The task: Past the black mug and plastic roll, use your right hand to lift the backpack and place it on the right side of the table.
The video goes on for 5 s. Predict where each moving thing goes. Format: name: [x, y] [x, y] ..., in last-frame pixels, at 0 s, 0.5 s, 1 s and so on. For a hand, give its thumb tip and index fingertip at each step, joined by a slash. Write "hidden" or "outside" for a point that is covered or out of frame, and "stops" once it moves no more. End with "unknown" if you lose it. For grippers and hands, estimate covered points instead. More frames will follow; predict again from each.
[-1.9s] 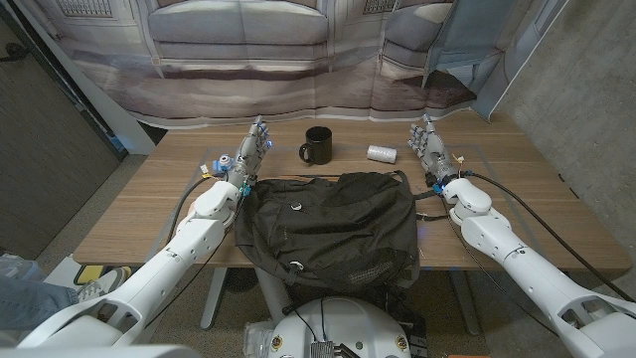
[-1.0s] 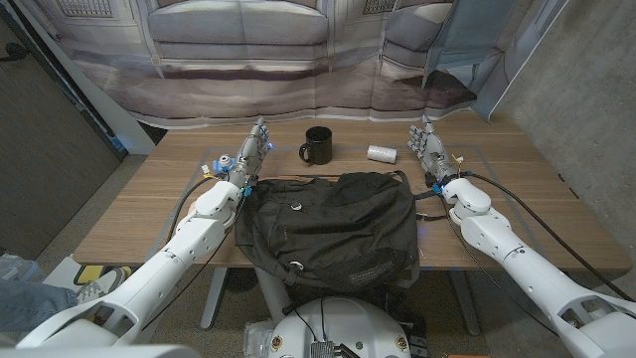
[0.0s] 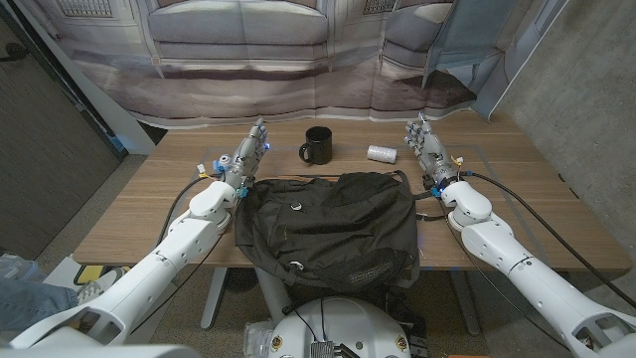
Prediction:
right robot hand: [426, 126]/[420, 113] [424, 125]/[417, 112] [423, 127]/[417, 112] [422, 129]/[418, 112] [421, 131]/[418, 112] [416, 130]/[413, 111] [409, 130]/[405, 111] [401, 132]/[393, 111] [394, 132]/[377, 110] [386, 132]/[367, 111] [381, 133]/[362, 113]

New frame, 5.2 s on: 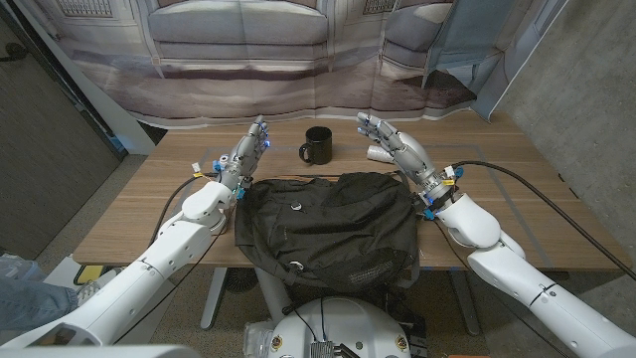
right robot hand: [379, 134]/[360, 114] [370, 138]/[354, 119] [364, 142]/[349, 122] [358, 146]/[345, 125] [352, 151]/[339, 128] [344, 159]/[334, 131] [338, 168]/[329, 135] [333, 177]/[325, 139] [327, 186]/[318, 144] [321, 196]/[312, 152] [315, 205]/[305, 160]

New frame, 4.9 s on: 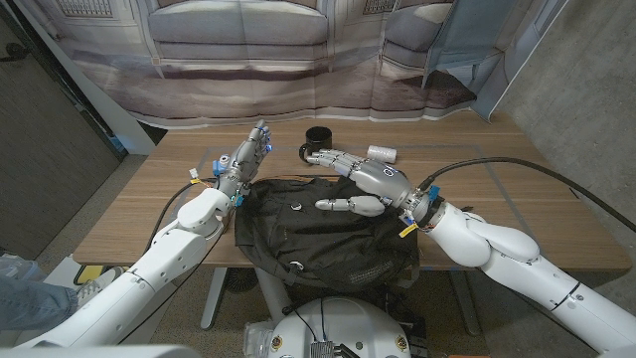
right robot hand: [316, 204]/[306, 158] [312, 211]/[301, 165] [310, 216]/[298, 170] [309, 221]/[296, 176] [309, 225]/[295, 181] [311, 230]/[297, 188] [314, 233]/[300, 194] [317, 237]/[302, 198] [318, 240]/[303, 202] [318, 243]/[304, 205] [320, 244]/[305, 208]

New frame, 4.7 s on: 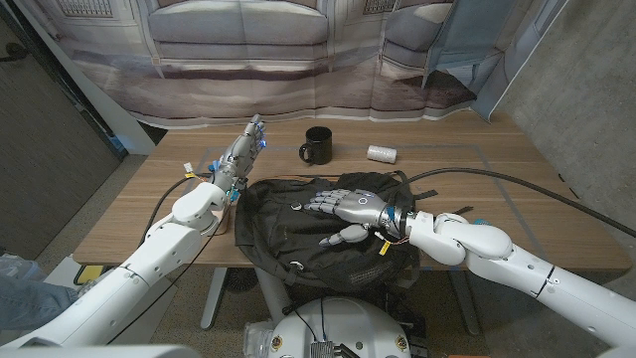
right robot hand: [319, 244]/[304, 207] [322, 245]/[307, 209] [324, 246]/[309, 212] [324, 243]/[310, 213] [324, 240]/[311, 214] [326, 231]/[312, 214] [330, 223]/[313, 216] [332, 221]/[316, 218] [333, 216]/[318, 215] [333, 210]/[318, 209] [333, 205]/[318, 204]

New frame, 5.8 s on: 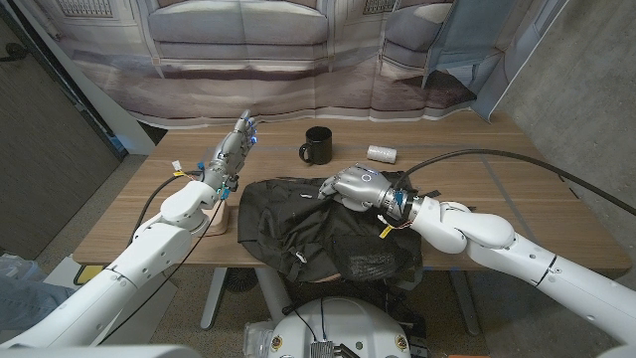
black backpack: [332, 227] [332, 224] [332, 222] [333, 219] [335, 215] [339, 208] [345, 201] [352, 190] [355, 179] [359, 166] [363, 155]
left robot hand: [241, 121]/[247, 110] [240, 121]/[246, 110] [238, 120]/[244, 110] [237, 120]/[243, 110] [237, 119]/[243, 108] [236, 117]/[242, 106] [235, 116]/[241, 105] [235, 116]/[240, 105] [232, 114]/[238, 103] stops
right robot hand: [334, 198]/[319, 197] [335, 193]/[319, 192] [335, 187]/[319, 186] [336, 180]/[320, 180] [338, 172]/[322, 171] [342, 162]/[326, 160] [346, 151]/[330, 149] [350, 140]/[333, 138] [354, 127]/[338, 123] [358, 113]/[341, 109] [361, 100]/[343, 96]

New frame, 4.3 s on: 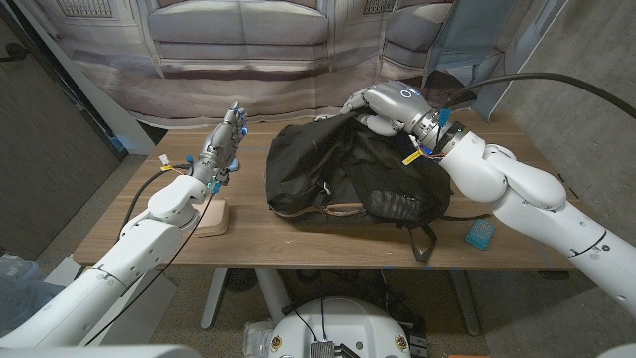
black backpack: [358, 171] [362, 159] [364, 148] [364, 142] [362, 137] [361, 133] [359, 130] [358, 127] [356, 121] [353, 116] [353, 115]
right robot hand: [357, 118]/[340, 114] [360, 104]/[343, 100] [362, 93]/[344, 89] [362, 85]/[345, 80] [360, 77]/[343, 73] [357, 71]/[341, 66] [355, 65]/[340, 61] [354, 60]/[339, 55] [351, 55]/[337, 50] stops

